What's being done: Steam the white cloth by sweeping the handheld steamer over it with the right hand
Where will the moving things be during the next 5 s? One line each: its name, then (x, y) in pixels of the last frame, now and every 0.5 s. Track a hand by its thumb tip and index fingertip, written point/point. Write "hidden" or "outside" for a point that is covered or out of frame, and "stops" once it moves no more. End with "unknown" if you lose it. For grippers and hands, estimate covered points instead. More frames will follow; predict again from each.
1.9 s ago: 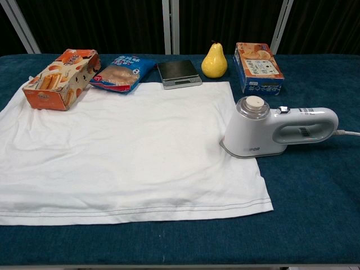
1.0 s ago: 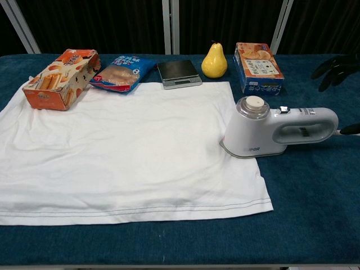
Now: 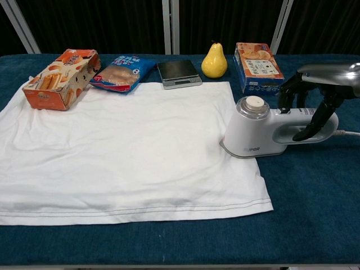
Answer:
white handheld steamer: (275, 128) (276, 128) (277, 130) (280, 131) (278, 128) (273, 110) (276, 69) (270, 52) (227, 100) (205, 120) (217, 110)
left robot hand: outside outside outside outside outside outside outside (47, 157)/(78, 135) (54, 175)/(82, 152) (56, 179)/(83, 155) (57, 179)/(83, 156)
right robot hand: (294, 139)/(284, 112) (290, 149)/(285, 117) (295, 157)/(288, 127) (292, 158)/(292, 132) (284, 152)/(291, 131) (278, 132)/(287, 115) (279, 95)/(289, 75) (271, 79)/(282, 58) (233, 118)/(240, 100) (212, 134)/(216, 117) (222, 125)/(226, 108)

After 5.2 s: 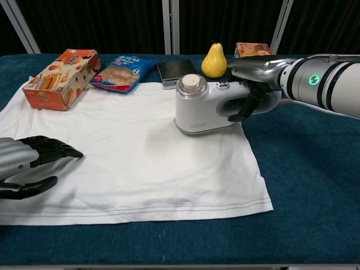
white handheld steamer: (224, 104) (178, 133) (214, 120) (226, 106) (184, 106) (194, 99) (207, 97) (200, 108) (203, 134) (231, 170) (295, 94)
left robot hand: (57, 179)/(83, 156) (57, 179)/(83, 156) (57, 179)/(83, 156) (57, 179)/(82, 155) (56, 177)/(82, 154) (57, 176)/(83, 152) (58, 175)/(84, 151) (58, 174)/(84, 149) (61, 177)/(87, 152) (63, 175)/(88, 151) (42, 136)/(59, 111)
right robot hand: (228, 119)/(232, 103) (186, 147)/(188, 131) (220, 136)/(224, 120) (232, 124)/(236, 109) (191, 124)/(195, 109) (199, 115)/(204, 102) (211, 113)/(217, 99) (204, 124)/(210, 109) (212, 150)/(215, 133) (247, 184)/(247, 167) (302, 119)/(311, 101)

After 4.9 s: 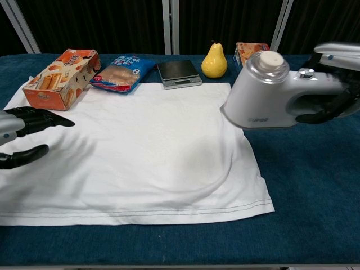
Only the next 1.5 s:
white handheld steamer: (289, 93) (318, 100) (304, 110) (304, 110)
left robot hand: (48, 148)/(74, 124) (17, 89)/(0, 59) outside outside
right robot hand: (296, 119)/(304, 100) (328, 122)/(336, 106) (329, 134)/(309, 86) outside

